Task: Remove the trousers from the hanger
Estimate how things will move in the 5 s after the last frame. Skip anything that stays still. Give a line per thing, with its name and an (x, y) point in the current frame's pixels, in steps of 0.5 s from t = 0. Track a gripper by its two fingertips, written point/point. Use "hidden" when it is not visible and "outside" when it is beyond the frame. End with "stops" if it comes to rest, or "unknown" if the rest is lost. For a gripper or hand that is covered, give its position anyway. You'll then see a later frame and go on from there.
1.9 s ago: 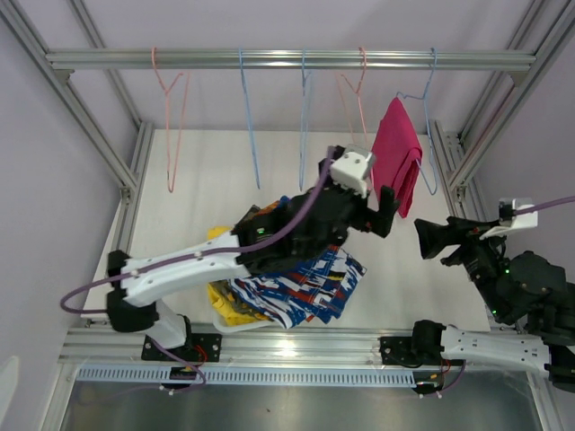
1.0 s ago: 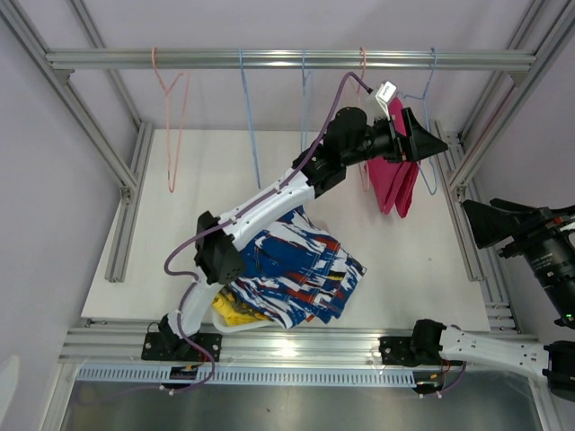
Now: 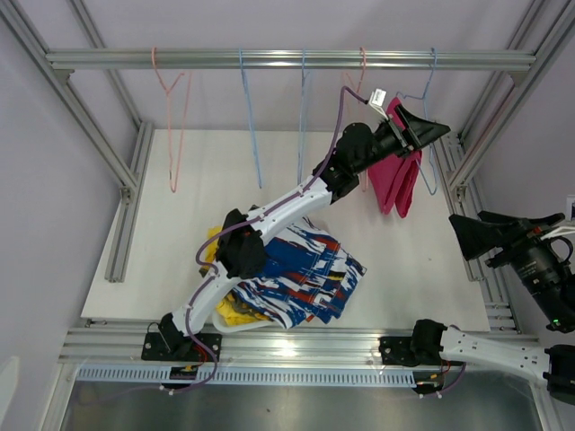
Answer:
pink trousers: (394, 156) (395, 161) (396, 162) (391, 147) (394, 141) (391, 138) (380, 137) (382, 144) (375, 149) (370, 152) (376, 156)
light blue wire hanger: (420, 127) (422, 128) (424, 128) (417, 125) (417, 123) (413, 118) (404, 115) (409, 131) (401, 134) (395, 136) (394, 144)
robot's left gripper: (436, 137)/(448, 128) (440, 128)/(448, 122) (443, 128)/(446, 126) (434, 129)/(434, 129) (437, 129)/(437, 129) (436, 117)/(436, 117) (423, 118)/(423, 118) (429, 137)/(429, 137) (420, 139)/(420, 139) (417, 141)/(417, 141) (412, 149)/(412, 149)
robot's right gripper: (452, 213)/(480, 210) (455, 217)/(483, 214) (453, 219)/(481, 216) (450, 220)/(477, 218) (447, 222)/(474, 220) (442, 225)/(468, 222) (437, 223)/(467, 220) (402, 214)/(439, 212) (409, 204)/(446, 202) (392, 210)/(428, 203) (380, 205)/(418, 197)

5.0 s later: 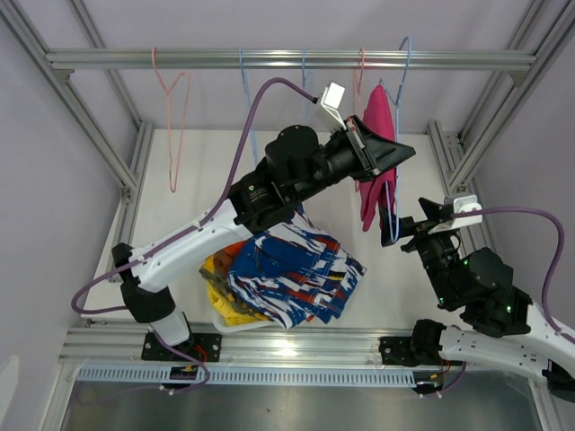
pink trousers: (376, 156) (361, 161) (371, 168) (366, 174) (361, 187) (362, 195) (372, 193) (382, 191) (390, 208) (399, 214) (422, 205)
light blue wire hanger: (394, 144) (388, 146) (387, 156) (378, 169) (374, 181) (375, 187) (380, 184) (385, 181) (393, 194) (383, 209) (372, 220)
robot's left gripper: (412, 149)/(412, 149) (410, 151)/(410, 151) (407, 162)/(407, 162) (396, 179)/(396, 179) (391, 191)/(391, 191) (391, 198)/(391, 198) (396, 192)/(396, 192) (401, 189)/(401, 189) (408, 206)/(408, 206) (387, 224)/(387, 224) (366, 234)/(366, 234)
robot's right gripper: (380, 205)/(418, 197) (380, 199)/(420, 194) (374, 199)/(412, 192) (371, 196)/(407, 191) (366, 195)/(389, 190) (372, 192)/(377, 191) (381, 186)/(383, 185) (395, 186)/(398, 185) (407, 185)/(409, 184) (415, 184)/(417, 184) (443, 174)/(446, 174)

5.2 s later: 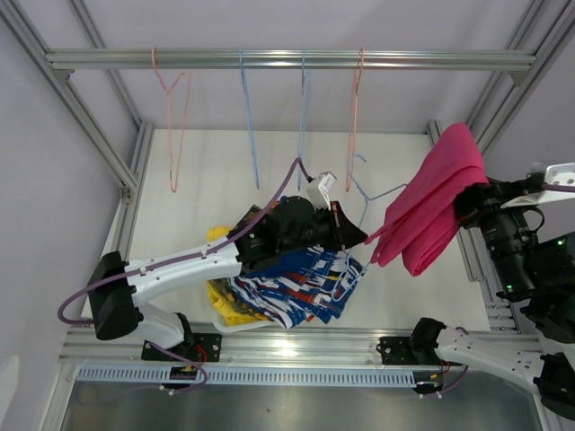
pink trousers: (431, 201) (447, 205) (441, 221) (400, 234) (338, 248) (314, 257) (298, 258) (291, 260) (290, 260) stops
light blue wire hanger: (367, 224) (366, 232) (329, 201) (262, 176) (222, 184) (204, 189) (192, 197) (198, 202) (201, 202) stops
robot's left gripper: (366, 236)/(366, 236) (364, 252)/(364, 252) (324, 213)/(324, 213) (230, 208)/(230, 208) (220, 222)/(220, 222) (204, 225)/(204, 225) (191, 231)/(191, 231) (201, 235)/(201, 235) stops
robot's right gripper: (458, 167)/(460, 167) (474, 165)/(476, 164) (484, 186)/(487, 185) (407, 199)/(409, 199) (328, 208)/(330, 207) (279, 227)/(281, 226) (246, 262)/(256, 253) (232, 284)/(248, 266) (246, 269)/(247, 268) (245, 270)/(245, 270) (243, 273)/(243, 273)

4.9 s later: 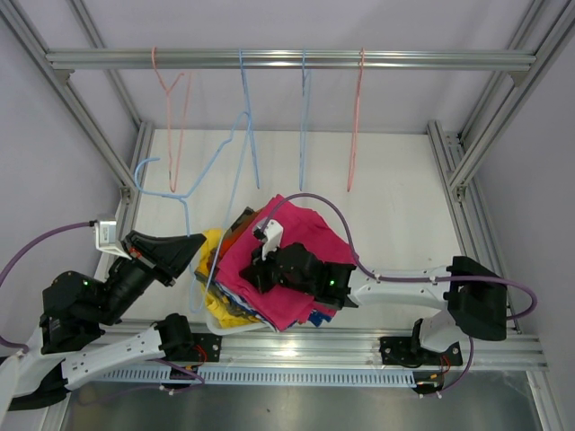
light blue wire hanger: (203, 203) (209, 203) (224, 200) (279, 196) (344, 193) (378, 204) (383, 203) (389, 197) (395, 190) (404, 163) (414, 129)
robot's left gripper: (204, 235)/(204, 235) (209, 235)/(209, 235) (222, 234)/(222, 234) (244, 202)/(244, 202) (340, 203)/(340, 203) (376, 220)/(376, 220) (379, 217)/(379, 217) (378, 218)/(378, 218) (364, 216)/(378, 225) (289, 190)/(315, 217) (190, 190)/(217, 211)
robot's right gripper: (240, 273)/(240, 273) (257, 259)/(257, 259) (274, 267)/(274, 267) (296, 253)/(296, 253) (392, 198)/(401, 194) (381, 193)/(393, 190) (373, 195)/(384, 194) (368, 194)/(369, 194) (371, 196)/(371, 196) (403, 191)/(403, 191) (396, 155)/(396, 155)

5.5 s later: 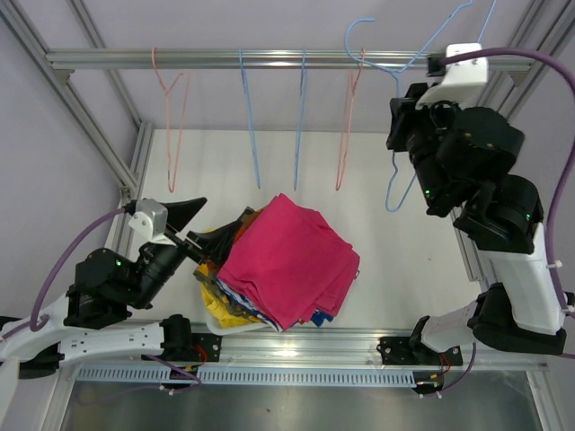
light blue wire hanger: (424, 92) (423, 107) (424, 126) (407, 136) (401, 131) (400, 128) (400, 130) (412, 133) (425, 135) (419, 132) (413, 129)
robot's left gripper: (208, 199)/(241, 219) (213, 200)/(247, 220) (220, 201)/(255, 222) (224, 203)/(259, 224) (221, 202)/(257, 223) (221, 198)/(257, 217) (223, 198)/(259, 217) (225, 199)/(261, 219) (226, 200)/(261, 220) (227, 201)/(262, 220) (234, 202)/(268, 222)
robot's right gripper: (398, 99)/(398, 99) (399, 83)/(399, 83) (410, 117)/(410, 117) (393, 136)/(393, 136) (395, 120)/(395, 120) (400, 119)/(400, 119) (401, 123)/(401, 123) (409, 125)/(409, 125) (416, 123)/(416, 123) (415, 124)/(415, 124) (408, 123)/(408, 123)

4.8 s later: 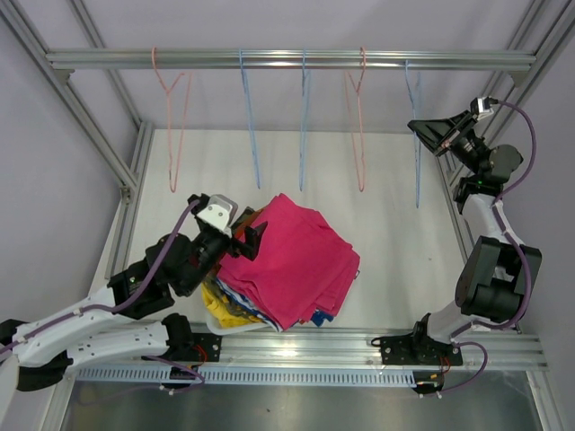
light blue wire hanger: (415, 131) (410, 126) (404, 120) (396, 122) (389, 125) (406, 136) (411, 118) (416, 103) stops
robot's left gripper: (231, 201)/(266, 221) (236, 202)/(270, 222) (238, 203)/(273, 223) (238, 203)/(273, 223) (240, 204)/(274, 224) (242, 204)/(275, 224) (243, 205)/(276, 226) (247, 207)/(280, 228) stops
robot's right gripper: (410, 122)/(410, 122) (403, 121)/(403, 121) (402, 122)/(402, 122) (402, 124)/(402, 124) (404, 129)/(404, 129) (423, 137)/(423, 137) (413, 137)/(413, 137) (399, 118)/(399, 118) (400, 112)/(400, 112) (403, 113)/(403, 113) (399, 119)/(399, 119)

